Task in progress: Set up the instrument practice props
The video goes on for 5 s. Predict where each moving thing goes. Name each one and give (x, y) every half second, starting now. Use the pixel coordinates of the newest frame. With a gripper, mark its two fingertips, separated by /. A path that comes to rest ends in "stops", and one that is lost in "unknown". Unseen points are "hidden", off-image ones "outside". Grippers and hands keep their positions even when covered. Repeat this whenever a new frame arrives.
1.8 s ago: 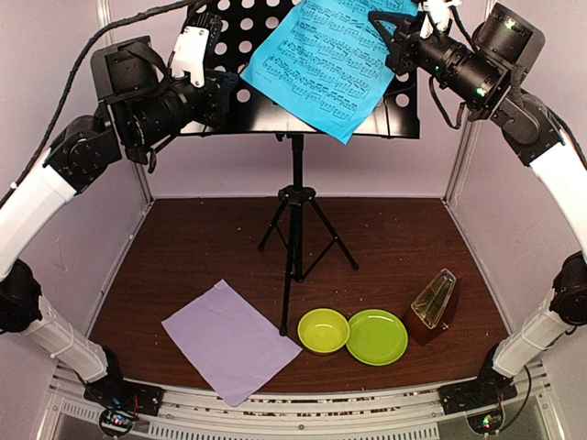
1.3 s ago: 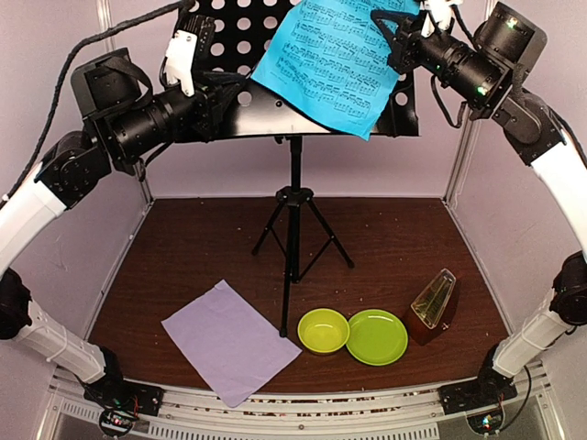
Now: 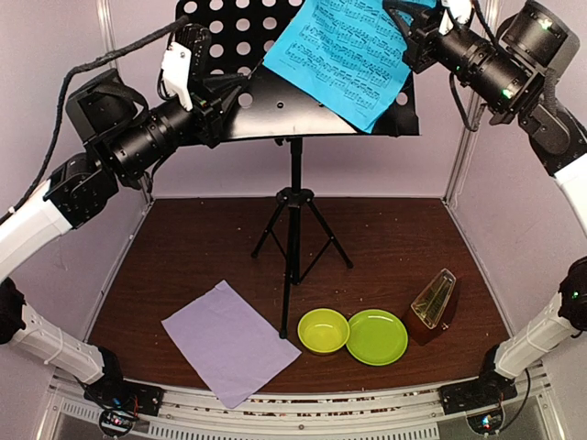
blue sheet music: (347, 53) (309, 55) (291, 60) (283, 47) (264, 62) (246, 66) (243, 68) (231, 71) (231, 79) (232, 67) (232, 64)
robot's left gripper: (245, 79)/(246, 79) (251, 84)/(251, 84) (250, 84)/(251, 85) (245, 85)/(246, 86) (247, 86)/(248, 87) (248, 87)/(249, 88) (247, 86)/(248, 87) (241, 80)/(254, 94) (232, 64)/(250, 83) outside (224, 11)/(255, 23)
robot's right gripper: (385, 2)/(385, 2) (331, 4)/(331, 4) (310, 13)/(310, 13) outside (285, 20)/(287, 18) (275, 24)/outside (276, 26)/outside (277, 23)/outside (275, 35)/(310, 2) (301, 46)/(338, 14) (336, 46)/(372, 17)

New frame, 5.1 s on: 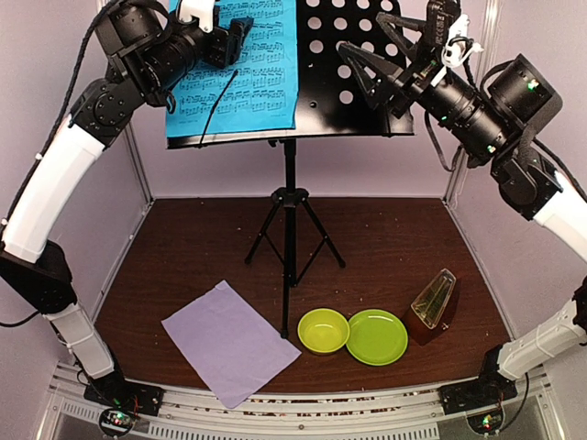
robot's left gripper: (220, 11)/(252, 23) (182, 0)/(222, 10) (163, 47)/(201, 57) (125, 111)/(159, 116) (141, 203)/(176, 209) (184, 265)/(212, 269) (210, 265)/(231, 268) (219, 285)/(235, 288) (217, 281)/(232, 284) (221, 283)/(228, 284) (224, 282)/(224, 282)
robot's right gripper: (342, 46)/(378, 17) (339, 59)/(374, 28) (357, 64)/(391, 35) (378, 110)/(410, 84) (353, 210)/(381, 189) (311, 286)/(336, 258) (298, 298)/(322, 268) stops

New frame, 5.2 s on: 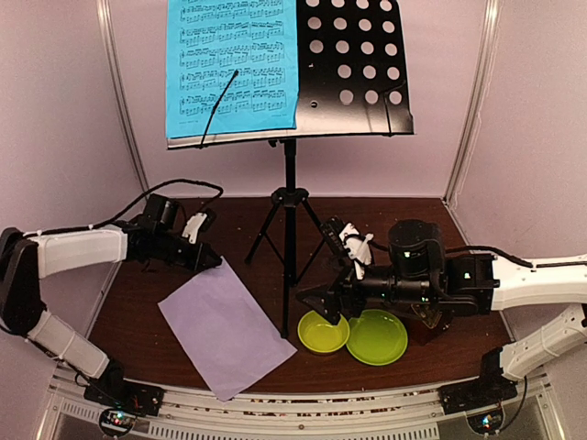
lavender sheet music: (226, 328) (223, 332) (215, 326) (223, 322) (234, 301) (254, 285) (281, 317) (290, 318) (298, 319) (297, 318) (294, 305)
robot's left gripper: (220, 263)/(221, 263) (203, 260)/(204, 260) (203, 258)/(203, 258) (204, 257)/(204, 257) (196, 240)/(198, 259) (157, 219)/(160, 243) (184, 250)/(192, 268) (211, 276)/(208, 292) (234, 286)/(223, 300) (252, 289)/(240, 298) (247, 281)/(245, 282)
robot's right gripper: (297, 297)/(321, 265) (281, 293)/(304, 259) (233, 308)/(253, 274) (242, 318)/(253, 299) (260, 294)/(260, 294) (297, 298)/(297, 298) (317, 310)/(317, 310) (321, 322)/(321, 322) (317, 323)/(317, 323) (316, 325)/(316, 325) (314, 332)/(315, 330)

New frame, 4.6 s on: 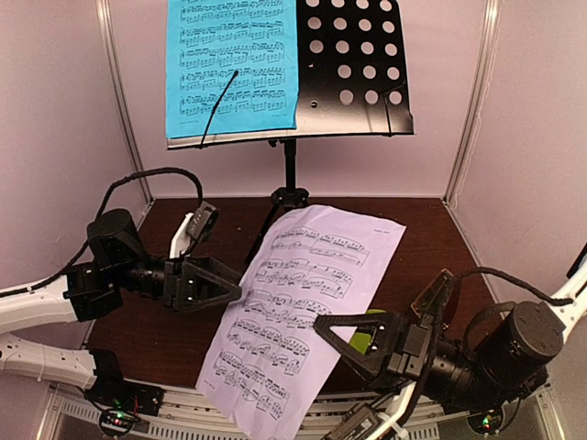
lavender sheet music: (297, 317) (293, 300) (266, 264) (275, 256) (296, 259) (303, 231) (307, 229) (307, 165) (342, 66) (304, 43) (303, 44)
robot's left gripper: (252, 286)/(239, 294) (245, 280)/(245, 280) (218, 270)/(218, 270) (236, 275)/(236, 275) (241, 272)/(241, 272) (249, 242)/(250, 255) (247, 231)/(248, 237) (239, 183)/(239, 183) (255, 35)/(255, 35) (241, 14)/(241, 14) (254, 19)/(255, 19)
robot's right gripper: (315, 328)/(315, 328) (316, 340)/(317, 324) (347, 316)/(359, 270) (361, 303)/(387, 245) (368, 284)/(377, 254) (391, 233)/(391, 233) (388, 232)/(388, 232) (405, 204)/(417, 186) (442, 140)/(460, 130) (452, 109)/(472, 112) (430, 64)/(448, 83)

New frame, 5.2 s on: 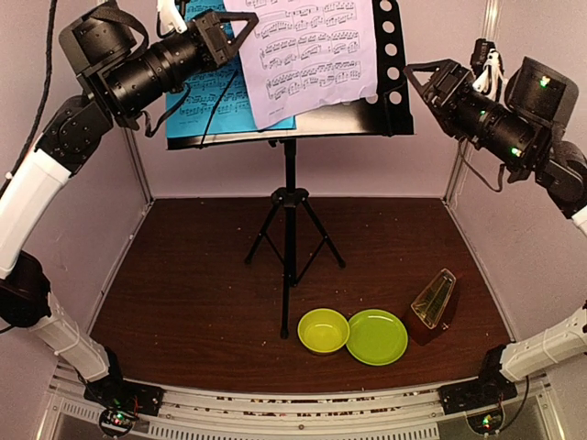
lavender sheet music: (305, 46) (303, 47) (301, 45) (304, 44) (308, 44) (340, 56) (349, 60) (355, 65) stops
robot's left gripper: (255, 19)/(255, 19) (251, 21)/(252, 21) (251, 20)/(251, 20) (249, 19)/(249, 19) (261, 17)/(261, 17) (296, 29)/(297, 29) (307, 34)/(308, 34) (303, 35)/(318, 42) (276, 22)/(307, 34) (260, 18)/(292, 30) (223, 11)/(255, 21)
robot's right gripper: (407, 68)/(422, 89) (381, 83)/(390, 103) (386, 78)/(390, 92) (385, 80)/(385, 80) (382, 77)/(382, 77) (376, 76)/(376, 76) (372, 75)/(372, 75) (371, 75)/(371, 75) (369, 75)/(373, 80) (370, 68)/(380, 80) (390, 54)/(402, 72)

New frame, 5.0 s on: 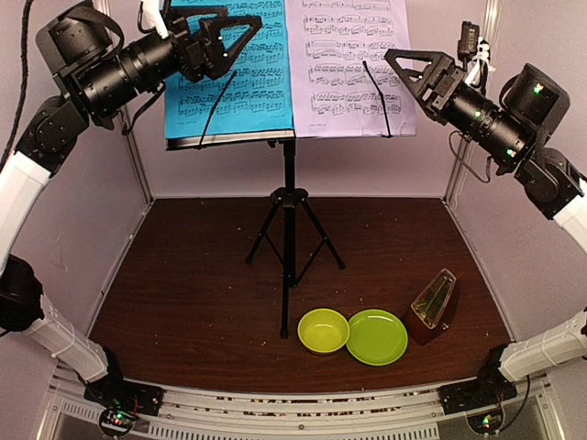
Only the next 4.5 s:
robot's left gripper: (227, 11)/(259, 22) (178, 64)/(208, 70) (161, 141)/(189, 149) (157, 181)/(187, 190) (159, 191)/(189, 200) (159, 192)/(189, 200) (156, 196)/(186, 203) (157, 197)/(187, 205) (161, 199)/(192, 207) (161, 199)/(191, 207)
robot's right gripper: (388, 54)/(401, 72) (424, 109)/(444, 122) (453, 195)/(482, 209) (447, 252)/(479, 272) (440, 266)/(472, 290) (441, 267)/(465, 293) (447, 259)/(465, 274) (433, 240)/(468, 259) (427, 271)/(463, 286) (427, 270)/(461, 289)

